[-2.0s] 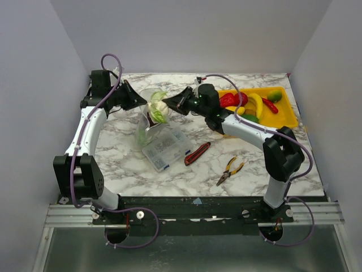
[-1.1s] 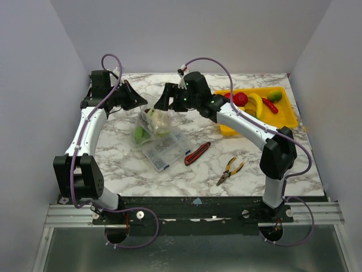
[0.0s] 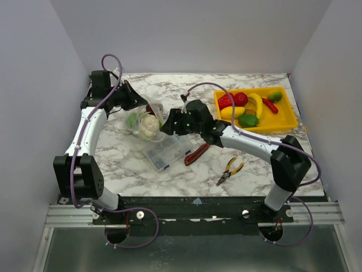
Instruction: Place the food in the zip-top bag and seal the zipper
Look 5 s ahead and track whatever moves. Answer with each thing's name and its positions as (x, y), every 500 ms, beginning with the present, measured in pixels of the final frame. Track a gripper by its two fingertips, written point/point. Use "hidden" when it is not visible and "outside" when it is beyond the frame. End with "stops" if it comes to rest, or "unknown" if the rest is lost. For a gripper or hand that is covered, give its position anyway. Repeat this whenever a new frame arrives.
clear zip-top bag: (145, 118) (149, 110) (149, 104) (141, 111) (141, 113) (143, 115) (144, 118) stops
white cauliflower with green leaves: (149, 125) (153, 118) (152, 114) (141, 120) (141, 122) (142, 123) (142, 125) stops
light green vegetable: (132, 120) (149, 122) (162, 123) hidden hidden (133, 130) (132, 131) stops
dark purple fruit: (152, 108) hidden hidden (142, 104) (142, 106) (143, 108) stops
robot's left gripper: (147, 101)/(147, 101) (145, 101)/(145, 101) (133, 97)/(133, 96) (132, 97)/(132, 97) (131, 96)/(131, 96) (133, 105)/(133, 105) (133, 105)/(134, 104) stops
robot's right gripper: (161, 129)/(171, 128) (156, 116)/(156, 116) (150, 100)/(150, 100) (149, 105)/(149, 105) (151, 106)/(151, 106) (153, 111)/(155, 111) (182, 99)/(194, 98) (241, 104)/(255, 108) (241, 116)/(259, 120) (240, 119)/(257, 122) (245, 119)/(254, 120)

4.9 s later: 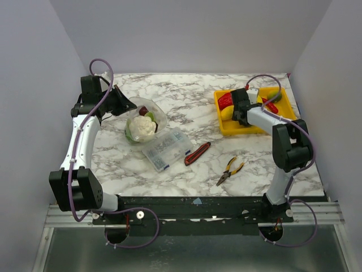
white cauliflower with green leaves: (143, 127) (143, 127) (143, 127) (143, 128) (144, 128) (146, 126) (150, 131) stops
green bell pepper: hidden hidden (233, 92) (184, 106) (154, 112) stops
light green vegetable: (131, 133) (131, 133) (131, 133) (131, 133) (132, 132) (132, 129) (136, 138) stops
robot's left gripper: (136, 106)/(136, 106) (136, 106)/(136, 106) (137, 106)/(137, 106) (137, 106)/(137, 106) (140, 106)/(140, 106) (147, 104)/(147, 104) (148, 106)/(148, 106) (144, 106)/(144, 106) stops
robot's right gripper: (242, 118)/(256, 121) (253, 109)/(253, 109) (242, 103)/(243, 103) (189, 112)/(190, 112) (156, 120)/(157, 120) (155, 115)/(156, 115) (153, 116)/(162, 116) (166, 109)/(179, 107) (238, 101)/(250, 107) (249, 107)/(260, 115) (248, 106)/(258, 113)

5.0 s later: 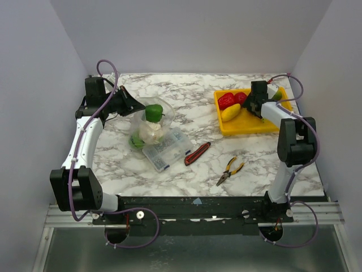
round orange-brown fruit: hidden (253, 109) (252, 111) (243, 109) (218, 108) (183, 116) (155, 123) (159, 123) (162, 124) stops
robot's right gripper: (248, 106)/(258, 113) (250, 105)/(261, 112) (250, 107)/(260, 112) (245, 109)/(255, 114) (204, 110)/(214, 111) (158, 117)/(167, 114) (152, 124)/(163, 120) (157, 118)/(172, 114) (236, 95)/(248, 104) (278, 99)/(281, 114) (276, 107)/(275, 120)

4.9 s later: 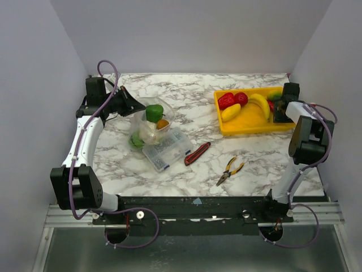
red chili pepper: (271, 106) (271, 106) (271, 106) (272, 106) (272, 107) (273, 107) (268, 109) (266, 108) (273, 101) (277, 94) (220, 93)
yellow banana: (262, 105) (262, 105) (262, 107) (262, 108) (262, 109) (262, 109) (263, 115) (263, 121) stops
robot's right gripper: (276, 106)/(276, 119) (275, 108)/(274, 117) (276, 111)/(276, 113) (279, 118)/(279, 118) (280, 114)/(278, 122) (278, 109)/(277, 119) (277, 109)/(277, 113) (275, 110)/(275, 113) (283, 98)/(283, 101) (286, 90)/(287, 92) (246, 70)/(247, 71)

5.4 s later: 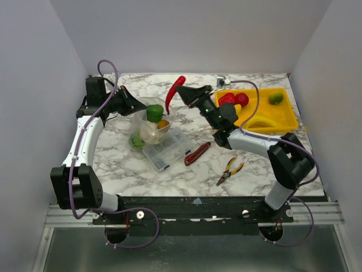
clear zip-top bag: (151, 122) (150, 123) (148, 123) (148, 123) (148, 123) (150, 120) (161, 109) (171, 96) (173, 96) (173, 100) (171, 95)
white cauliflower with green leaves: (150, 132) (149, 132) (147, 132) (147, 131) (147, 131) (149, 129) (159, 118) (167, 107) (169, 105) (171, 107) (172, 101)
green bell pepper: (154, 113) (153, 113) (153, 113) (153, 113) (153, 113) (154, 109) (165, 99) (175, 87) (176, 87) (174, 91) (169, 84)
round orange-brown fruit: (162, 124) (162, 125) (161, 125) (161, 125) (161, 125) (162, 122) (171, 113) (179, 104) (180, 106) (180, 110) (177, 108)
red chili pepper: (173, 93) (162, 106) (156, 117) (157, 119) (159, 118) (159, 115) (166, 108) (172, 98) (173, 98) (172, 103) (168, 97)
light green vegetable: (137, 141) (136, 140) (135, 139) (134, 139) (134, 139) (138, 136) (151, 126) (163, 114) hidden hidden hidden
robot's left gripper: (146, 106)/(146, 106) (146, 106)/(146, 106) (145, 105)/(145, 105) (145, 106)/(145, 106) (145, 106)/(145, 106) (141, 103)/(142, 103) (149, 84)/(149, 84) (168, 89)/(168, 89) (166, 94)/(166, 94) (167, 100)/(167, 100) (165, 94)/(165, 94)
robot's right gripper: (177, 85)/(179, 85) (156, 99)/(159, 99) (145, 108)/(157, 108) (176, 100)/(190, 99) (168, 118)/(175, 116) (159, 101)/(159, 101) (171, 80)/(171, 80) (178, 86)/(178, 86) (179, 84)/(179, 84) (177, 89)/(177, 89) (172, 77)/(172, 77)

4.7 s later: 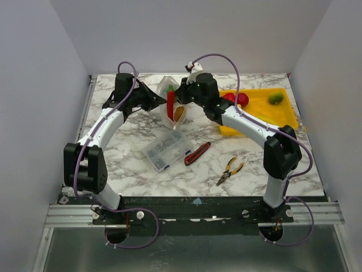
clear zip-top bag: (173, 102) (170, 91) (163, 104) (160, 107) (157, 109) (154, 111) (151, 110) (148, 109) (151, 109) (155, 111) (157, 113)
white cauliflower with green leaves: (170, 108) (173, 96) (166, 110) (162, 112) (158, 115) (154, 117) (155, 117) (156, 117) (158, 116) (159, 117) (160, 118)
green bell pepper: (173, 93) (167, 78) (157, 97) (153, 99) (151, 101) (149, 104) (143, 108) (137, 113) (139, 110) (140, 109) (141, 108)
round orange-brown fruit: (179, 113) (175, 104) (175, 116) (172, 117) (169, 119) (166, 121) (158, 114) (149, 105) (154, 107) (160, 110) (164, 114)
red chili pepper: (170, 105) (166, 91) (162, 105) (160, 106) (160, 110) (159, 113) (153, 111) (147, 108) (151, 107) (155, 108) (157, 109)
robot's left gripper: (166, 101)/(166, 101) (164, 91)/(164, 91) (163, 108)/(163, 108) (156, 114)/(156, 113) (152, 112)/(152, 112) (151, 112)/(151, 112) (150, 112)/(150, 112) (127, 107)/(135, 97) (143, 94)/(157, 105) (163, 84)/(168, 102) (166, 99)/(169, 108)
robot's right gripper: (174, 92)/(174, 92) (168, 72)/(168, 72) (156, 90)/(156, 90) (149, 100)/(153, 97) (167, 109)/(178, 99) (169, 131)/(178, 121) (169, 119)/(170, 118) (158, 96)/(158, 96) (167, 102)/(167, 101) (169, 106)/(169, 106) (171, 104)/(171, 104)

